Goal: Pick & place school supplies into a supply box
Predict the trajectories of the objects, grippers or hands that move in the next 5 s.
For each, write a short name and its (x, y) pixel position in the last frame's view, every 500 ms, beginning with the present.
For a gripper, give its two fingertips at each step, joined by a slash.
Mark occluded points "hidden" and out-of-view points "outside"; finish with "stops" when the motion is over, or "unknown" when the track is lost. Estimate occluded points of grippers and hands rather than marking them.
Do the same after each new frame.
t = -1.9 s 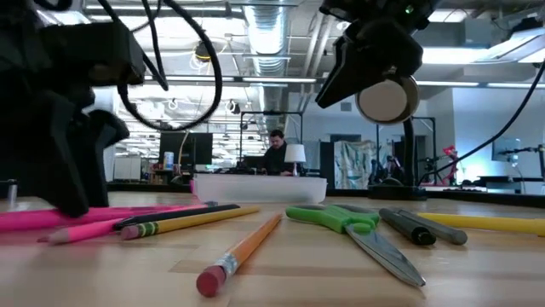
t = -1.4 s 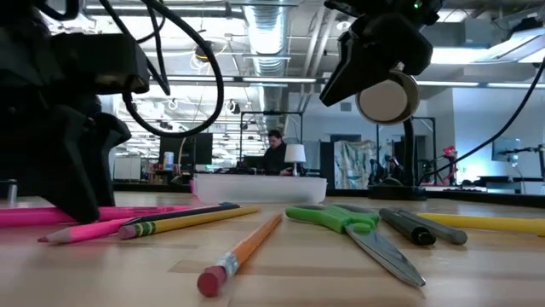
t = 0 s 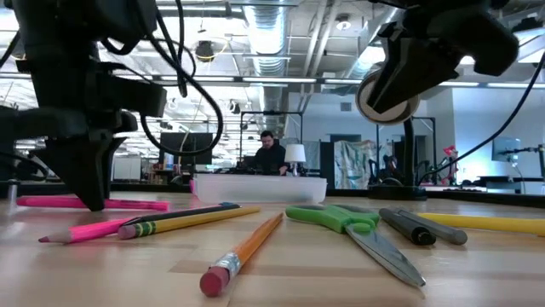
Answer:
pink pen: (92, 203) (114, 174) (193, 137) (244, 144) hidden hidden hidden hidden hidden hidden hidden
robot's left gripper: (91, 211)/(88, 213) (114, 177)/(113, 180) (197, 136)/(197, 138) (246, 149)/(247, 150) (245, 155)/(244, 158) (236, 159)/(233, 164) (208, 147)/(200, 151) (186, 107)/(179, 111) (165, 111)/(157, 115) (161, 98)/(154, 101) (155, 30)/(152, 33)
robot's right gripper: (376, 110)/(370, 105) (385, 108)/(379, 103) (385, 108)/(380, 102) (412, 106)/(405, 100) (425, 98)/(417, 93) (441, 106)/(434, 105) (487, 154)/(473, 152) (505, 198)/(489, 193) (511, 223)/(500, 217) (537, 252)/(525, 243) (542, 251)/(540, 250)

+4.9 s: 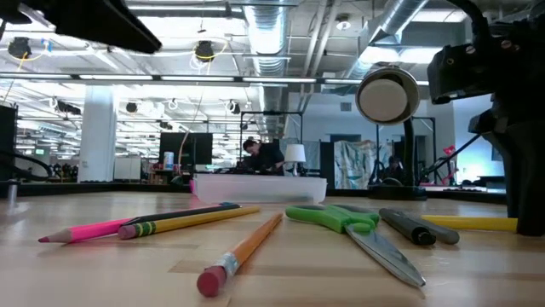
yellow pen: (485, 223) (485, 221) (458, 194) (376, 161) (298, 148) (276, 149) hidden hidden hidden hidden hidden
gray pen: (427, 226) (427, 226) (427, 226) (427, 226) (427, 226) (427, 226) (427, 226) (427, 226) (427, 226) (428, 226) (438, 227)
robot's left gripper: (160, 47)/(156, 50) (152, 17)/(152, 21) (148, 25)/(149, 30) (146, 28)/(147, 32) (143, 36)/(143, 41) (141, 41)/(141, 45) (140, 43)/(140, 47) (136, 63)/(134, 67) (161, 104)/(158, 108) (182, 127)/(179, 131) (204, 173)/(197, 179)
robot's right gripper: outside (515, 243)/(511, 241) (452, 197)/(451, 195) (375, 161)/(375, 159) (291, 151)/(292, 150) (272, 152)/(273, 151) (271, 151)/(274, 150) (284, 141)/(285, 139) (318, 131)/(318, 127) (372, 98)/(369, 95) (380, 93)/(377, 90)

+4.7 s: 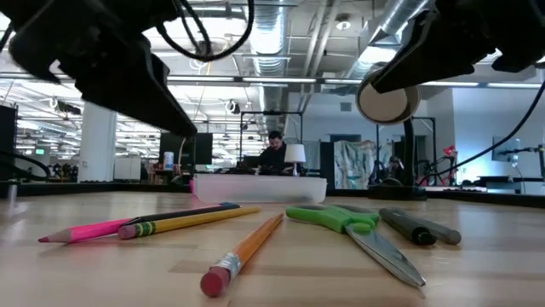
pink pencil with blue eraser: (129, 223) (129, 223) (129, 223) (133, 223) (131, 223) (125, 221) (115, 218) (117, 213) (125, 211) (135, 208) (142, 206)
gray pen: (428, 226) (446, 228) stops
black pen: (175, 216) (175, 216) (175, 216) (188, 216) (200, 217) stops
yellow pencil: (186, 222) (186, 222) (186, 222) (197, 222) (226, 226) (220, 224) stops
robot's left gripper: (195, 132)/(192, 133) (206, 186)/(199, 192) (210, 195)/(200, 201) (209, 207)/(196, 212) (194, 216)/(182, 221) (197, 213)/(195, 212) (170, 223)/(168, 224) (142, 231)/(136, 235) (151, 227)/(143, 233) (149, 223)/(147, 226) (141, 226)/(138, 229)

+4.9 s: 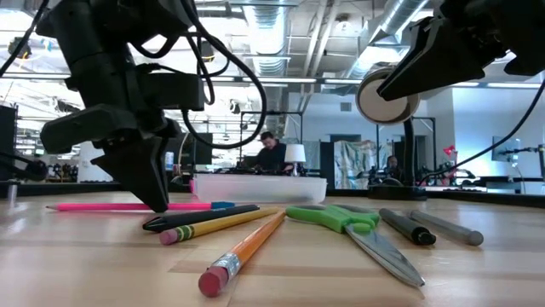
pink pencil with blue eraser: (142, 206) (142, 206) (145, 206) (162, 181) (207, 152) hidden hidden hidden hidden hidden hidden
gray pen: (446, 228) (446, 228) (446, 228) (446, 228) (446, 228) (446, 228) (446, 228) (446, 228) (446, 228) (453, 225) (471, 219)
robot's left gripper: (141, 226)/(139, 228) (139, 229)/(137, 231) (151, 219)/(149, 220) (178, 184)/(178, 184) (234, 147)/(234, 147) (261, 143)/(262, 143) (261, 159)/(262, 160) (254, 158)/(255, 160) (231, 117)/(230, 122) (193, 63)/(194, 70) (186, 68)/(187, 75)
robot's right gripper: (383, 97)/(379, 94) (383, 97)/(379, 94) (386, 100)/(382, 97) (387, 101)/(383, 99) (387, 101)/(383, 99) (392, 108)/(388, 106) (394, 111)/(390, 108) (390, 127)/(389, 125) (401, 201)/(404, 200) (405, 202)/(412, 204) (406, 217)/(414, 219)

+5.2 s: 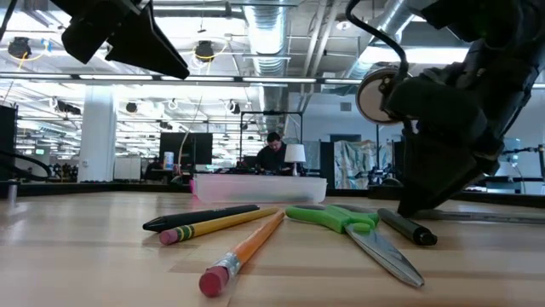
gray pen: (479, 217) (479, 217) (479, 217) (478, 217) (478, 217) (478, 217) (410, 180) (325, 137) (268, 133) (261, 161) hidden
robot's left gripper: (185, 69)/(186, 75) (184, 71)/(185, 77) (183, 72)/(184, 78) (183, 72)/(184, 78) (183, 72)/(184, 78) (179, 74)/(180, 81) (152, 88)/(153, 96) (130, 99)/(133, 107) stops
robot's right gripper: (410, 226)/(417, 227) (432, 221)/(428, 218) (471, 226)/(463, 221) (483, 232)/(475, 228) (477, 230)/(476, 230) (467, 228)/(466, 228) (405, 181)/(405, 181) (301, 131)/(301, 131) (265, 137)/(265, 137) (252, 164)/(252, 163) (257, 165)/(259, 161)

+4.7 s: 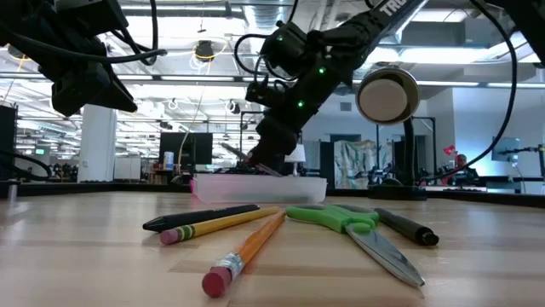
robot's left gripper: (130, 99)/(133, 107) (133, 99)/(136, 107) (160, 108)/(162, 114) (201, 103)/(199, 107) (226, 119)/(225, 117) (235, 163)/(234, 162) (229, 169)/(229, 169) (222, 174)/(220, 175) (229, 203)/(227, 207) (232, 204)/(232, 209) (242, 192)/(242, 198)
robot's right gripper: (250, 164)/(251, 162) (267, 163)/(269, 158) (298, 141)/(297, 138) (346, 110)/(341, 108) (373, 62)/(367, 63) (387, 64)/(381, 63) (387, 58)/(380, 57) stops

